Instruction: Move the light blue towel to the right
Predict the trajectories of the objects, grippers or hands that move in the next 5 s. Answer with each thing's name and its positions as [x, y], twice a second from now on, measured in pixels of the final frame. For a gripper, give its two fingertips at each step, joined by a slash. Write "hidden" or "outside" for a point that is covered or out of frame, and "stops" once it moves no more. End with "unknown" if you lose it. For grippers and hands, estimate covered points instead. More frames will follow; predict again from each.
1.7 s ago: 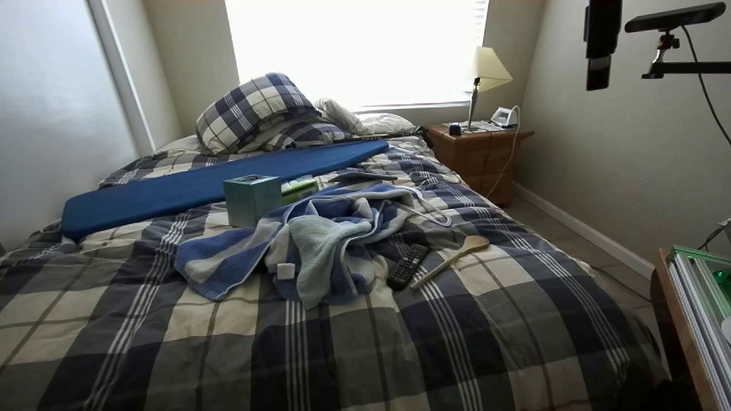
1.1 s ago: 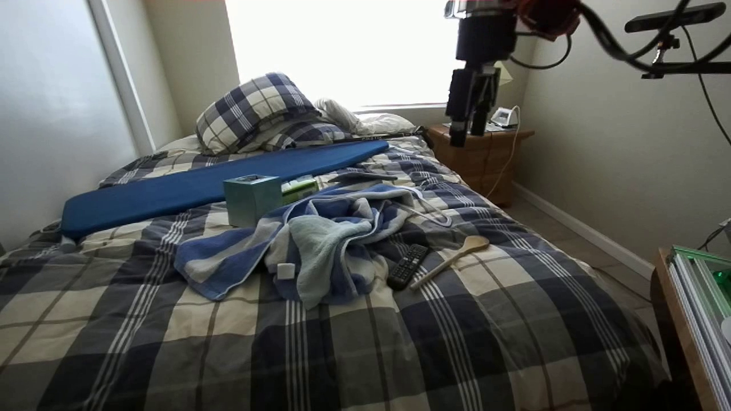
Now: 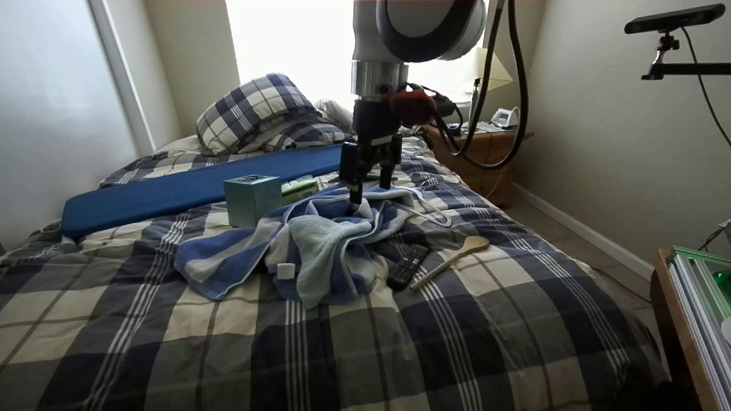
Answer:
light blue towel: [321, 249] [321, 249] [321, 249] [321, 249] [321, 250] [321, 250] [321, 251] [322, 243] [327, 206] [346, 161] [365, 136]
gripper: [384, 189]/[357, 203] [384, 188]/[357, 202] [380, 206]/[354, 224] [363, 214]/[339, 237] [347, 223]/[322, 246] [339, 235]/[322, 252] [329, 236]/[323, 242] [325, 235]/[325, 235] [323, 204]/[322, 204] [348, 105]/[348, 106] [354, 102]/[353, 102]

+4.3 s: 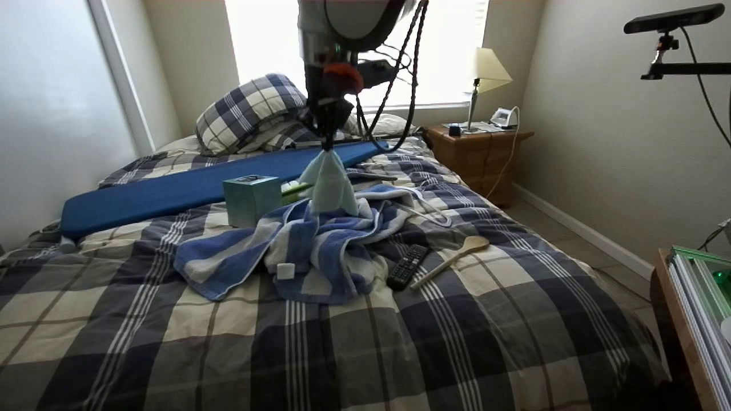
light blue towel: [330, 184] [363, 136] [365, 140] [408, 159] [469, 175] [488, 185] [483, 194] [478, 204] stops
gripper: [329, 146]/[329, 147] [356, 97]/[356, 98] [354, 101]/[353, 102] [408, 123]/[407, 123] [479, 137]/[479, 137] [502, 157]/[502, 157] [487, 165]/[485, 166] [461, 152]/[443, 155] [420, 112]/[388, 112] [392, 96]/[357, 92] [382, 109]/[348, 101]

